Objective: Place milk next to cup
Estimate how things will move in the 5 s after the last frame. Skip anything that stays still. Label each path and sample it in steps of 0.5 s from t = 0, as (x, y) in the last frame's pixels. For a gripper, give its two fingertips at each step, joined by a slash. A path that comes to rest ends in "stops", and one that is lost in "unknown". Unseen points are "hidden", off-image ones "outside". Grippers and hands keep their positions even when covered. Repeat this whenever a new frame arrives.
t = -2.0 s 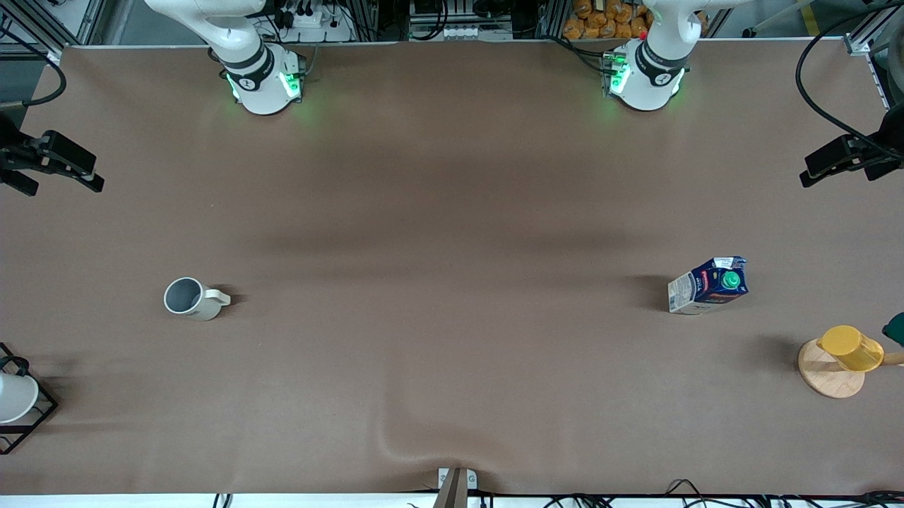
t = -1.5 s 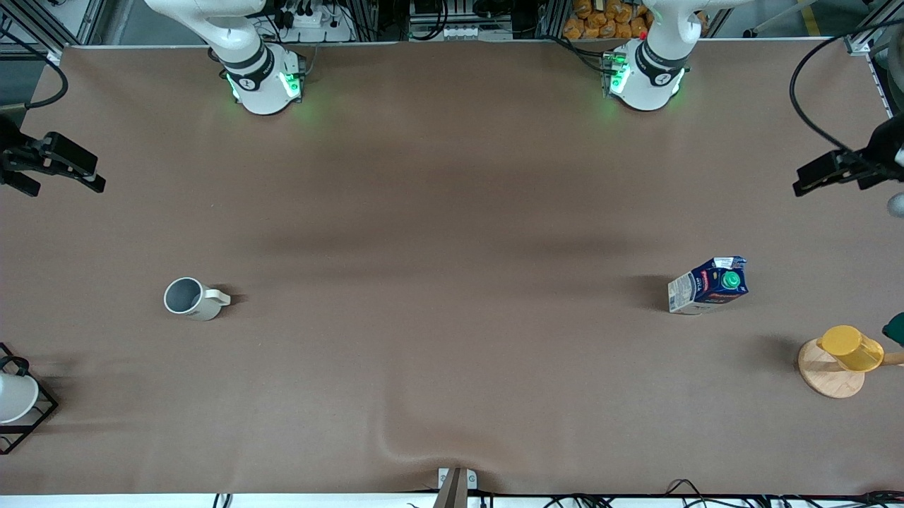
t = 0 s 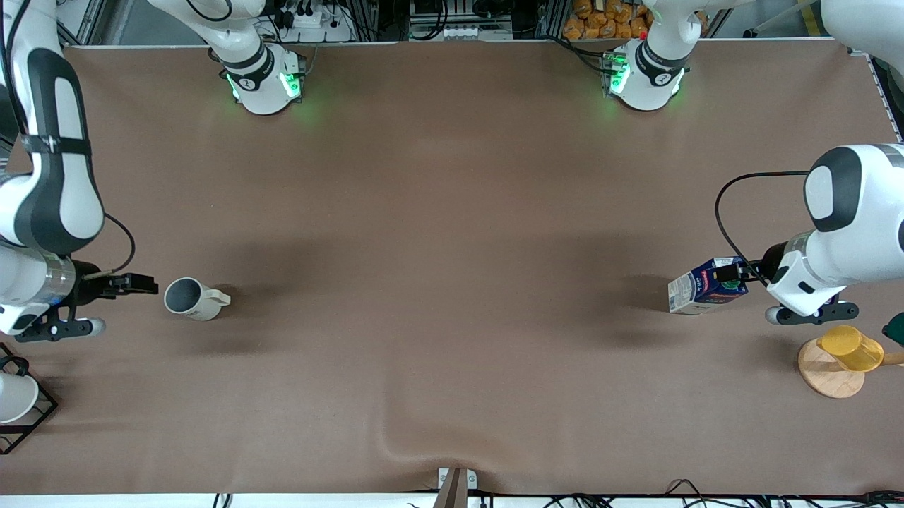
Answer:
white cup with handle: (195, 299) (195, 299) (195, 299) (197, 301) (206, 300) (247, 296) (334, 290) (435, 281) (465, 273) (473, 270) (473, 270)
blue and white milk carton: (708, 285) (708, 285) (708, 285) (708, 285) (711, 289) (715, 294) (713, 293) (702, 286) (677, 270) (631, 250) (578, 233)
robot's left gripper: (721, 278)/(765, 273) (712, 276)/(755, 271) (710, 276)/(744, 273) (713, 276)/(738, 274) (716, 279)/(739, 277) (723, 284)/(746, 281) (726, 278)/(751, 277) (710, 266)/(736, 266) (686, 250)/(712, 252) (641, 232)/(667, 232) (568, 202)/(594, 200)
robot's right gripper: (114, 295)/(154, 290) (140, 307)/(170, 303) (156, 303)/(179, 299) (166, 302)/(167, 302) (169, 301)/(170, 301) (201, 295)/(202, 295) (309, 279)/(310, 280) (411, 269)/(412, 269) (450, 257)/(452, 258) (449, 260)/(458, 263) (421, 244)/(457, 259)

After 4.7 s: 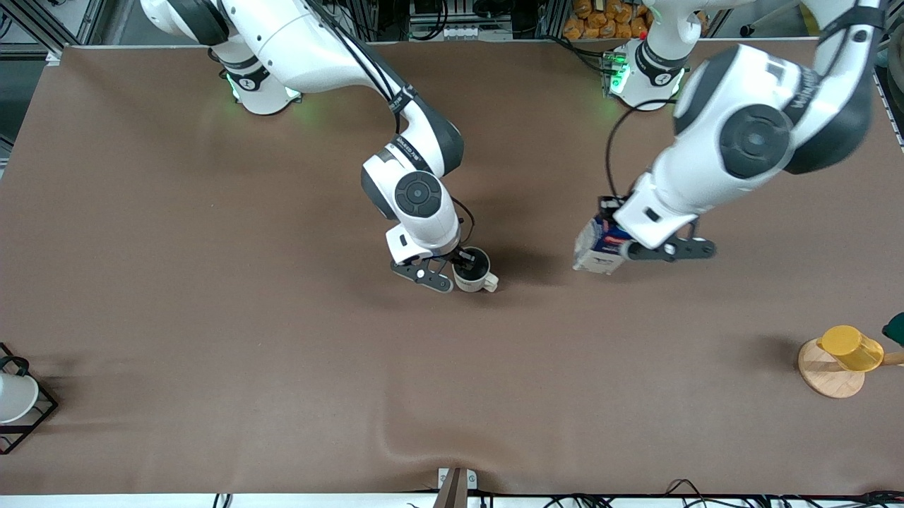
blue and white milk carton: (605, 241) (558, 228) (512, 214) (483, 209) (476, 216) stops
robot's left gripper: (610, 219)/(636, 218) (529, 187)/(553, 183) (489, 187)/(512, 182) (465, 188)/(487, 183) (460, 199)/(481, 194) (456, 204)/(477, 199) (460, 209)/(481, 205) (454, 212)/(482, 207) (452, 222)/(495, 212) (573, 220)/(625, 207) (721, 219)/(778, 207)
robot's right gripper: (440, 257)/(460, 265) (402, 245)/(442, 260) (279, 260)/(326, 269) (175, 279)/(223, 285) (58, 248)/(113, 245) (32, 226)/(92, 217) (54, 235)/(111, 227) (72, 232)/(127, 225) (67, 226)/(123, 220) (74, 214)/(134, 211) (63, 213)/(124, 212)

